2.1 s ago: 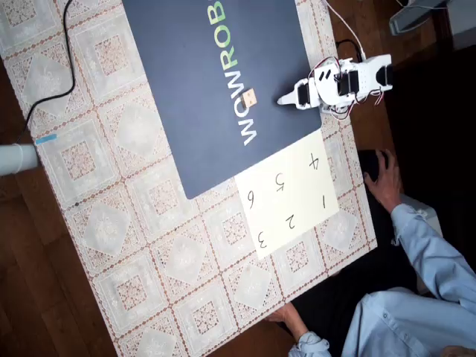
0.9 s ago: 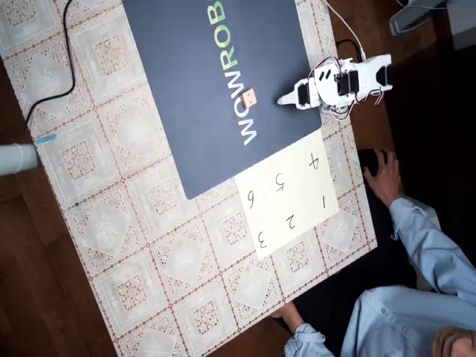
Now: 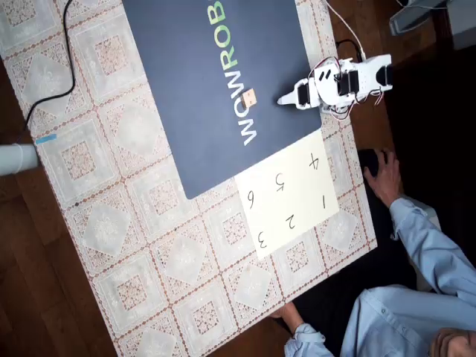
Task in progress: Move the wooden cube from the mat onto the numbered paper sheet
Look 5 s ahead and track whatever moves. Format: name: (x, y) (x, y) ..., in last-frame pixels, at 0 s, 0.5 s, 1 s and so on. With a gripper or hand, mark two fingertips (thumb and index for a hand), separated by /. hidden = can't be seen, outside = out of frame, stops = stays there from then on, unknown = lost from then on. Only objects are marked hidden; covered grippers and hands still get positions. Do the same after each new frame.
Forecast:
wooden cube: (248, 98) (248, 98) (248, 98) (248, 98) (248, 98) (248, 98) hidden hidden (269, 148) (284, 201) (290, 218)
gripper: (278, 102)/(278, 102) (278, 102)/(278, 102) (277, 98)/(277, 98) (270, 87)/(258, 90) (256, 94)/(240, 97) (258, 99)/(245, 101) (252, 97)/(242, 99) (256, 97)/(249, 100) (285, 172)/(284, 178) (291, 207)/(289, 215) (295, 227)/(295, 236)

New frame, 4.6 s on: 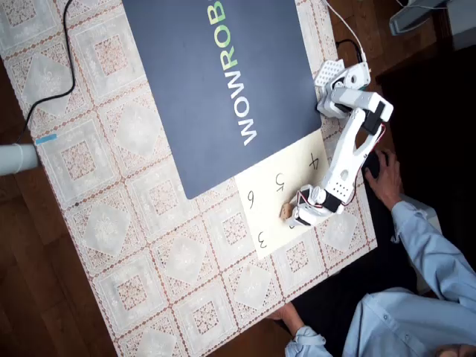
wooden cube: (287, 211) (291, 219) stops
hand on the right: (367, 169)/(376, 150) (367, 169)/(377, 150) (367, 169)/(378, 150) (368, 171)/(379, 151) (366, 171)/(377, 150) (366, 170)/(375, 150) (365, 170)/(373, 151) (365, 166)/(370, 151) (369, 160)/(371, 149) (369, 159)/(371, 150) (367, 171)/(381, 152)
gripper: (289, 208)/(288, 216) (296, 226)/(295, 235) (296, 214)/(295, 223) (297, 211)/(291, 233) (300, 190)/(300, 193) (290, 127)/(290, 127) (281, 122)/(281, 122) (273, 117)/(273, 117) (275, 114)/(275, 114) (274, 107)/(273, 107) (274, 113)/(274, 113)

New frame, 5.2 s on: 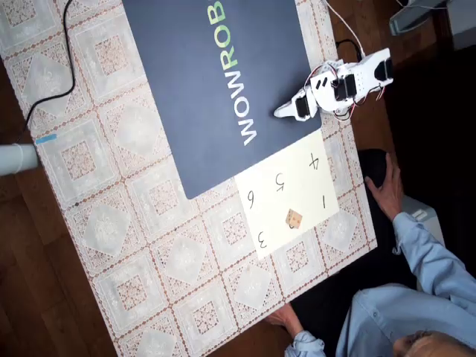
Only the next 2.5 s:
hand on the right: (367, 178)/(388, 153) (364, 170)/(383, 148) (362, 165)/(380, 144) (361, 164)/(377, 141) (363, 161)/(380, 140) (368, 165)/(384, 143)

